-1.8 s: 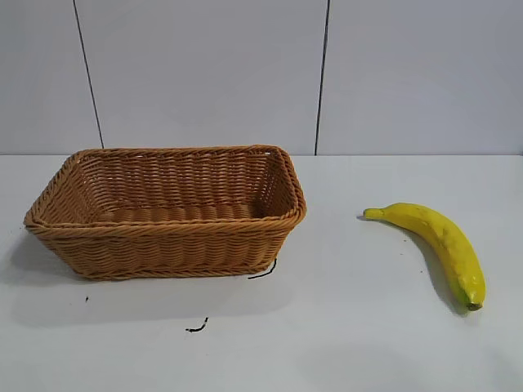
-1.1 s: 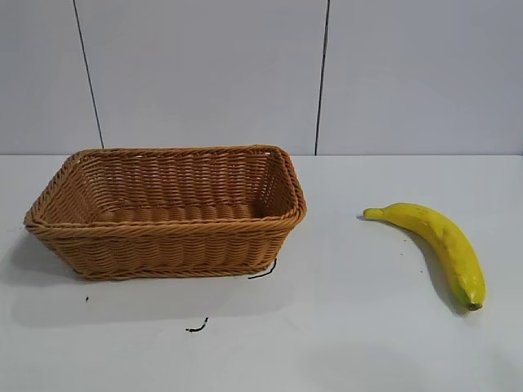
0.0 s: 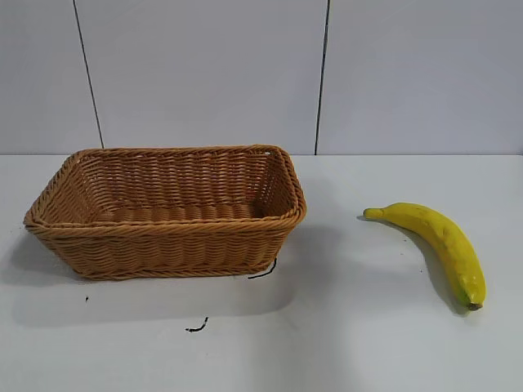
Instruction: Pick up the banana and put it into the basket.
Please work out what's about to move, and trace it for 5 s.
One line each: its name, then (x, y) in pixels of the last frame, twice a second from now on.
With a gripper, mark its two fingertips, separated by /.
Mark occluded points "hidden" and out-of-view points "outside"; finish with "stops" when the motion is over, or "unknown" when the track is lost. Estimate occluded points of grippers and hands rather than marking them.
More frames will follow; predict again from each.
yellow banana: (441, 243) (441, 243) (441, 243) (441, 243) (441, 243) (441, 243) (441, 243) (449, 246) (447, 175) (372, 116) (277, 72)
black robot gripper: outside outside (456, 206)/(518, 213) (429, 232)/(507, 240) (417, 223)/(494, 222) (412, 237)/(488, 231) (421, 258)/(483, 253) (443, 259)/(481, 252) (445, 189)/(479, 182) (371, 132)/(405, 124) (280, 90)/(312, 79)

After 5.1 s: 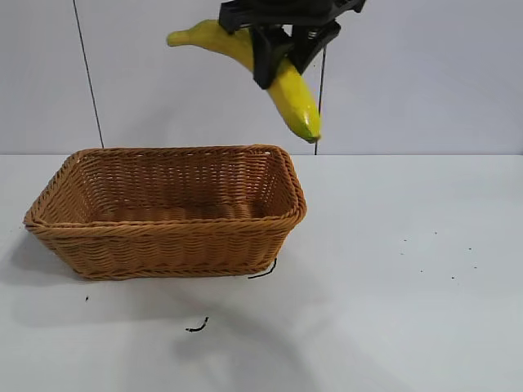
yellow banana: (258, 69) (191, 126) (179, 156) (178, 155) (170, 186) (160, 223) stops
black robot gripper: (263, 88)/(295, 77) (201, 145)/(229, 131) (189, 173)/(217, 158) (187, 172)/(215, 157) (194, 157)/(233, 135) (206, 140)/(259, 110) (306, 160)/(347, 139) (407, 180)/(435, 167) (507, 200)/(521, 196) outside outside

